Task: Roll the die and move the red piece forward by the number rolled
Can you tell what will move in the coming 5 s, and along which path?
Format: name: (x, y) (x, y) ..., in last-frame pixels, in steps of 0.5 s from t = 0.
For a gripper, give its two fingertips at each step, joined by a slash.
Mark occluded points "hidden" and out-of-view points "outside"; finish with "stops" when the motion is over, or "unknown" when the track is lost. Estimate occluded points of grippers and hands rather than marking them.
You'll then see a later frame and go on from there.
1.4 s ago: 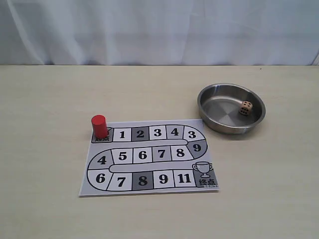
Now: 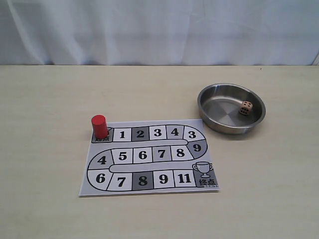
robot's right gripper: outside outside (313, 30)/outside (259, 59)/(283, 60) (229, 71)/(252, 74) (233, 86)/(254, 94) (232, 95)/(251, 102) (234, 98)/(253, 105) (234, 107)/(252, 114) (233, 105)/(251, 112) (239, 103)/(257, 112)

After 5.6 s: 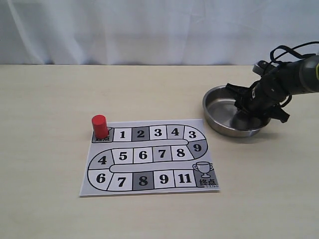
wooden die: hidden hidden hidden (254, 97) (262, 130) (228, 142) (215, 187) (223, 197) (226, 201) stops
robot's right gripper: (240, 108)/(252, 115) (239, 104)/(252, 110) (246, 79)/(260, 84) (240, 101)/(256, 102) (257, 133)/(274, 133) (214, 129)/(237, 135) (210, 126)/(240, 133) (224, 123)/(241, 125) (254, 130)/(256, 130) (269, 163)/(271, 162) (252, 216)/(253, 214)

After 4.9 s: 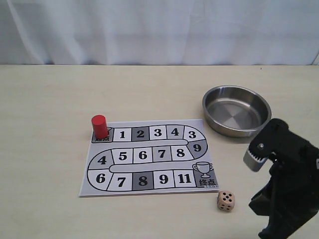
robot's right gripper: (254, 207)/(256, 205) (245, 225)/(246, 223) (246, 229)/(247, 227) (242, 223)/(244, 221) (241, 217)/(243, 215) (210, 174)/(213, 172) (161, 133)/(182, 126) (125, 130)/(152, 116) (89, 118)/(118, 104) (85, 125)/(112, 113) (91, 122)/(115, 111)

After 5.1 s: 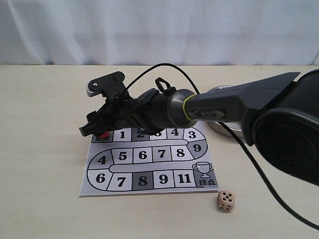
red cylindrical game piece: (100, 127) (101, 127) (101, 111) (112, 117) (119, 122) (125, 117) (144, 124) (148, 106) (158, 122) (161, 117) (167, 109)
robot's right gripper: (91, 123)/(114, 112) (92, 123)/(107, 116) (82, 101)/(97, 93) (105, 115)/(119, 108) (112, 126)/(125, 119) (113, 95)/(127, 89) (139, 124)/(152, 118) (139, 99)/(153, 93) (153, 126)/(166, 119) (152, 119)/(165, 113) (166, 101)/(180, 95)

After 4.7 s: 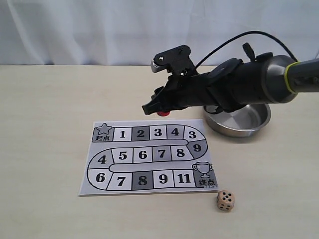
red cylindrical game piece: (162, 105) (170, 112) (178, 120) (191, 111) (198, 106) (196, 115) (192, 125) (193, 127) stops
robot's right gripper: (153, 100)/(167, 94) (173, 113)/(187, 108) (173, 123)/(187, 118) (177, 95)/(192, 89) (190, 101)/(206, 96) (184, 107)/(200, 105) (184, 122)/(199, 118) (186, 125)/(202, 121) (184, 125)/(204, 121) (181, 125)/(208, 119) (185, 92)/(212, 87)

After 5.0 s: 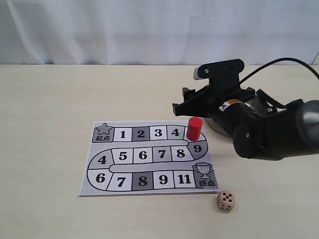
robot's right gripper: (185, 92)/(212, 87) (215, 96)/(217, 96) (216, 99)/(218, 99) (257, 112)/(259, 112) (276, 116)/(278, 116) (294, 129)/(296, 129) outside outside stops

